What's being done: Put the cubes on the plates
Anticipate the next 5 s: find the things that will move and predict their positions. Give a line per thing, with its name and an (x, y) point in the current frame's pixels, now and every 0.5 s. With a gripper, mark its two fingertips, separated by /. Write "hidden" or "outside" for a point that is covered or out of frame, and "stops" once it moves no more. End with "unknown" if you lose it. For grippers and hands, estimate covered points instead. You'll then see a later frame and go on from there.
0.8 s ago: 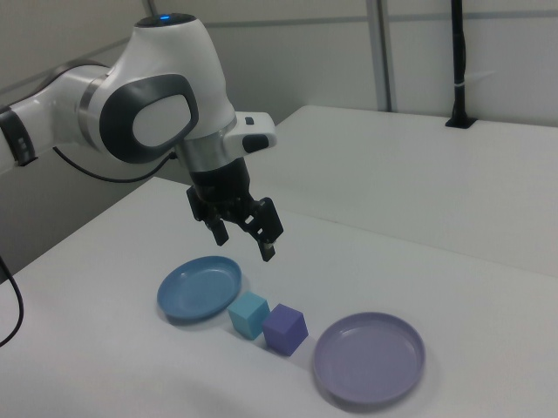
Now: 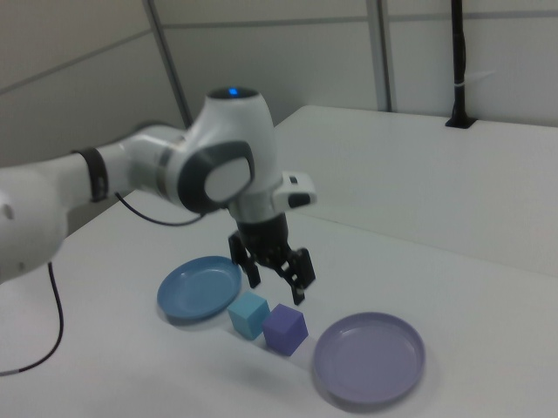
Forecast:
purple cube: (285, 329) (286, 330) (287, 330) (300, 329) (328, 327) (351, 330) (369, 340) (386, 350) stops
gripper: (298, 302)/(258, 287) (297, 331)/(259, 318) (299, 338)/(264, 325) (295, 334)/(271, 325) (318, 304)/(299, 290) (363, 353)/(348, 333) (384, 345)/(361, 313) (323, 300)/(298, 275) (268, 306)/(242, 288) (267, 325)/(242, 314) (266, 326)/(244, 316)

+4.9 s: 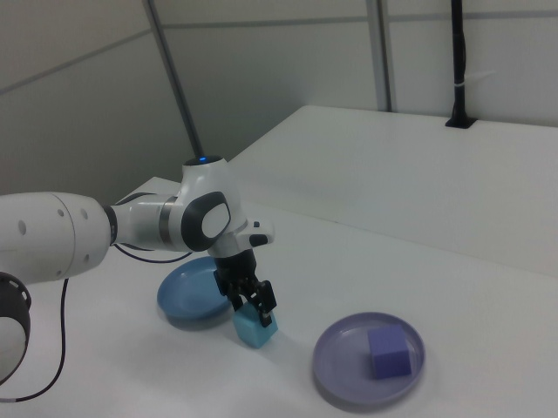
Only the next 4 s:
light blue cube: (255, 323) (235, 283) (215, 244) (207, 263) (199, 281) stops
gripper: (267, 325)/(242, 315) (271, 306)/(253, 297) (227, 247)/(210, 238) (207, 272)/(192, 265) (207, 276)/(187, 268) (195, 251)/(171, 243) (254, 269)/(223, 255) (271, 263)/(240, 244) (275, 261)/(241, 241)

